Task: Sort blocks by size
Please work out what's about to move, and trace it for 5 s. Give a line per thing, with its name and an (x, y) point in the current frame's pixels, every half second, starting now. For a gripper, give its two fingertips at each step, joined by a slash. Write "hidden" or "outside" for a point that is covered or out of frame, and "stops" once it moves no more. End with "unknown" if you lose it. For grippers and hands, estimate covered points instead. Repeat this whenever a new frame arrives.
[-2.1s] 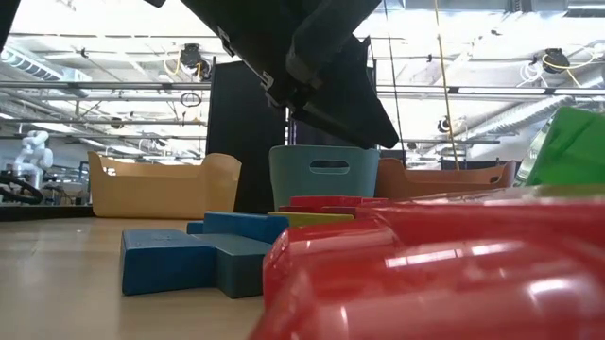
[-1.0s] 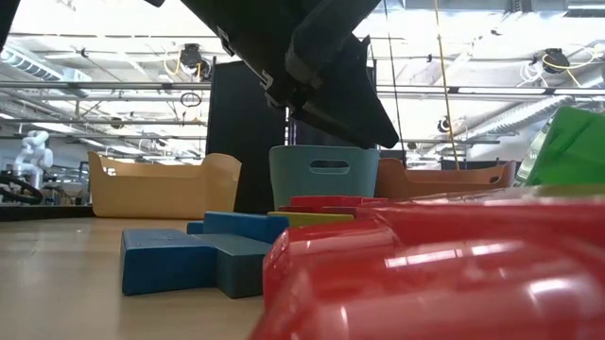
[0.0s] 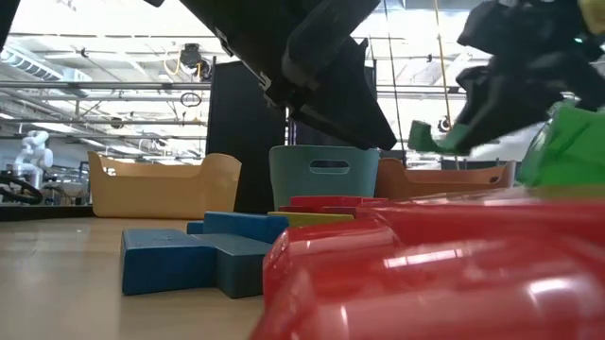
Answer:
green arch block: (441, 139) (417, 121) (416, 140) (419, 156) hidden hidden hidden hidden hidden hidden hidden
robot's left gripper: (370, 145)/(389, 144) (371, 147)/(387, 150) (360, 172)/(370, 178) (356, 180)/(362, 188) (362, 182)/(370, 185) (368, 177)/(376, 181) (374, 171)/(382, 175) (389, 157)/(399, 158) (401, 143)/(416, 139) (404, 139)/(419, 135) (405, 139)/(420, 134)
robot's right gripper: (455, 147)/(447, 143) (421, 124)/(423, 122) (428, 146)/(434, 143) (426, 179)/(433, 178) (424, 189)/(435, 187) (422, 143)/(433, 146) (432, 115)/(431, 127) (469, 122)/(455, 138) (552, 137)/(499, 156) outside/(578, 147) outside

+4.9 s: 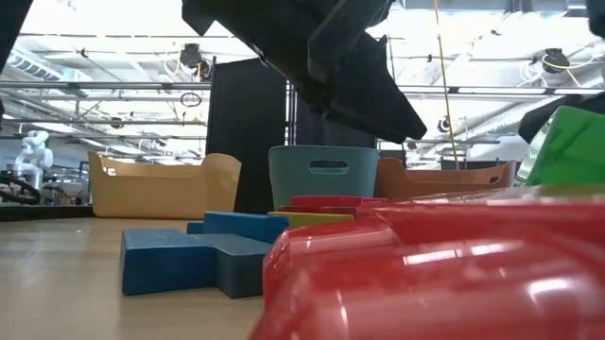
small blue cube: hidden hidden hidden hidden (477, 128) (442, 138) (423, 151) hidden hidden hidden hidden
robot's left gripper: (405, 139)/(420, 134) (404, 139)/(419, 134) (402, 139)/(418, 135) (399, 138)/(415, 136) (398, 138)/(415, 137) (395, 142)/(411, 140) (395, 146)/(411, 145) (392, 183)/(408, 187) stops
robot's right gripper: outside outside outside outside (516, 150)/(511, 150) (438, 139)/(438, 139) (432, 148)/(433, 147) (438, 177)/(440, 176) (433, 187)/(439, 185) (421, 158)/(428, 157) (408, 123)/(413, 127)

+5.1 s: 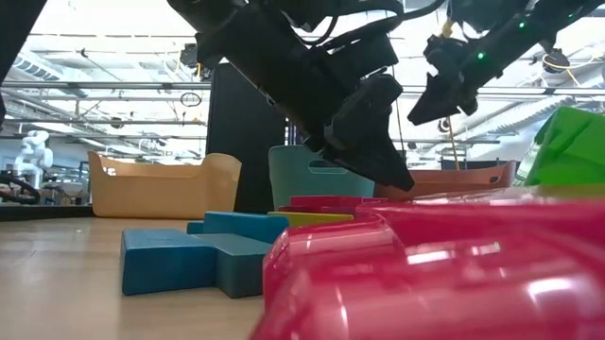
large green plastic block: (573, 159) (573, 159) (573, 159) (573, 159) (573, 159) (573, 159) (573, 159) (573, 159) (573, 159) (553, 173) (553, 173)
robot's left gripper: (391, 182)/(408, 186) (390, 182)/(407, 186) (398, 166)/(416, 170) (406, 159)/(425, 161) (406, 159)/(425, 162) (385, 180)/(400, 188) (383, 181)/(397, 189) (381, 183)/(394, 191) (377, 186)/(390, 195) (375, 187)/(389, 196) (362, 146)/(373, 150)
robot's right gripper: (408, 120)/(413, 123) (414, 108)/(418, 112) (419, 102)/(421, 107) (420, 110)/(420, 114) (518, 93)/(494, 106) outside/(570, 171) outside outside outside outside outside/(555, 173)

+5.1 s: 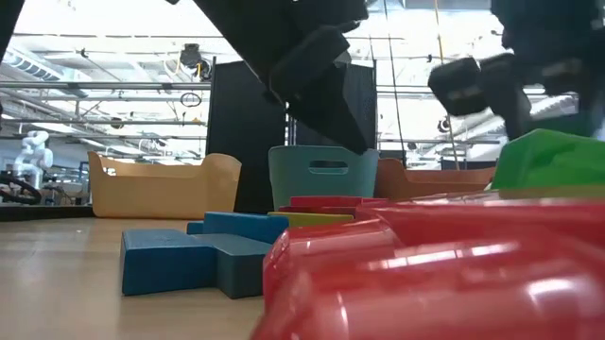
dark green bridge block: (558, 134) (465, 92) (434, 104) (423, 139) (422, 169) hidden hidden hidden hidden hidden hidden
red arch block: (318, 214) (318, 214) (318, 214) (318, 214) (304, 214) (288, 214) stops
red plastic block: (326, 208) (326, 208) (326, 208) (326, 208) (310, 203) (293, 202) (291, 204) (291, 204) (293, 204) (299, 204) (310, 208)
dark blue rectangular block: (168, 261) (168, 261) (168, 261) (168, 261) (151, 263) (116, 267) (100, 268) (100, 268) (100, 268) (84, 270) (60, 274)
grey-blue rectangular block: (234, 263) (234, 263) (234, 263) (234, 263) (230, 264) (220, 267) (216, 268) (216, 268) (216, 268) (212, 269) (205, 269)
long bright blue block: (246, 233) (246, 233) (246, 233) (246, 233) (236, 234) (216, 235) (209, 235) (209, 235) (209, 235) (204, 236) (197, 236)
long yellow block: (310, 226) (310, 226) (310, 226) (310, 226) (299, 226) (286, 226) (282, 226) (282, 226) (282, 226) (280, 224) (278, 223)
robot's left gripper: (350, 143)/(360, 148) (345, 155)/(356, 162) (328, 180)/(336, 190) (330, 180)/(339, 189) (321, 186)/(329, 197) (295, 166)/(299, 174) (257, 144)/(254, 151) (254, 157)/(242, 160) (271, 171)/(257, 173) (266, 204)/(244, 207) (281, 219)/(265, 224)
robot's right gripper: (566, 147)/(522, 152) (477, 96)/(459, 98) (445, 109)/(439, 108) (429, 136)/(429, 135) (430, 182)/(432, 182) (426, 176)/(434, 177) (430, 125)/(433, 130) (433, 107)/(432, 119) (437, 91)/(433, 107) (426, 55)/(416, 77) (416, 49)/(406, 71)

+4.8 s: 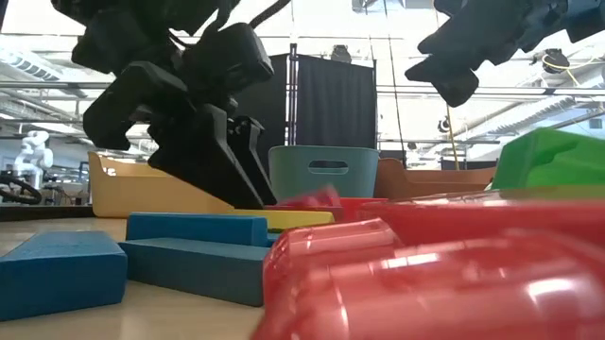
red arch block: (282, 216) (286, 216) (288, 215) (323, 201) (336, 138) (351, 106) (358, 90) (359, 85) (368, 91) (376, 97) (391, 126)
red plastic block: (305, 204) (318, 214) stops
robot's left gripper: (272, 207)/(256, 212) (285, 241)/(268, 250) (291, 237)/(277, 245) (311, 199)/(308, 200) (324, 137)/(324, 133) (335, 116)/(336, 110) (344, 101)/(345, 93) (345, 98)/(347, 89) (339, 90)/(342, 72) (334, 125)/(336, 117) (334, 153)/(335, 150)
robot's right gripper: (417, 51)/(407, 73) (416, 49)/(406, 71) (411, 54)/(402, 75) (396, 85)/(395, 94) (395, 78)/(392, 95) (374, 64)/(366, 92) (366, 73)/(362, 90) (364, 77)/(363, 86) (375, 51)/(375, 61) (380, 95)/(385, 98) (407, 125)/(414, 125)

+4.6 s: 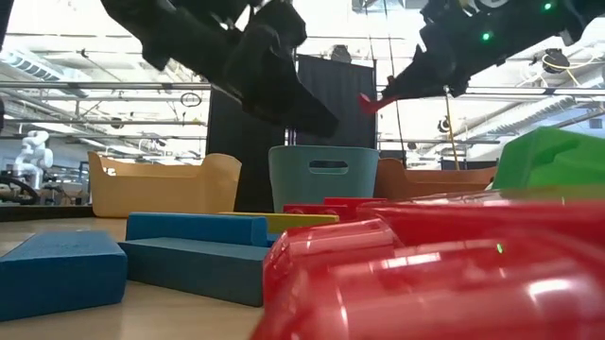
red arch block: (378, 98) (394, 133) (410, 167) hidden hidden hidden hidden hidden hidden hidden hidden
robot's left gripper: (334, 136)/(336, 129) (335, 153)/(334, 149) (336, 156)/(337, 154) (336, 156)/(337, 153) (332, 161)/(332, 160) (319, 171)/(321, 177) (317, 173)/(321, 176) (322, 168)/(324, 168) (320, 163)/(326, 168) (337, 138)/(346, 141) (333, 140)/(343, 144)
robot's right gripper: (384, 95)/(389, 97) (409, 134)/(416, 134) (416, 165)/(423, 165) (418, 181)/(430, 181) (409, 140)/(417, 142) (419, 131)/(419, 136) (428, 159)/(422, 166) (457, 191)/(438, 189) (447, 189)/(428, 183) (464, 184)/(441, 185) (471, 197)/(448, 193)

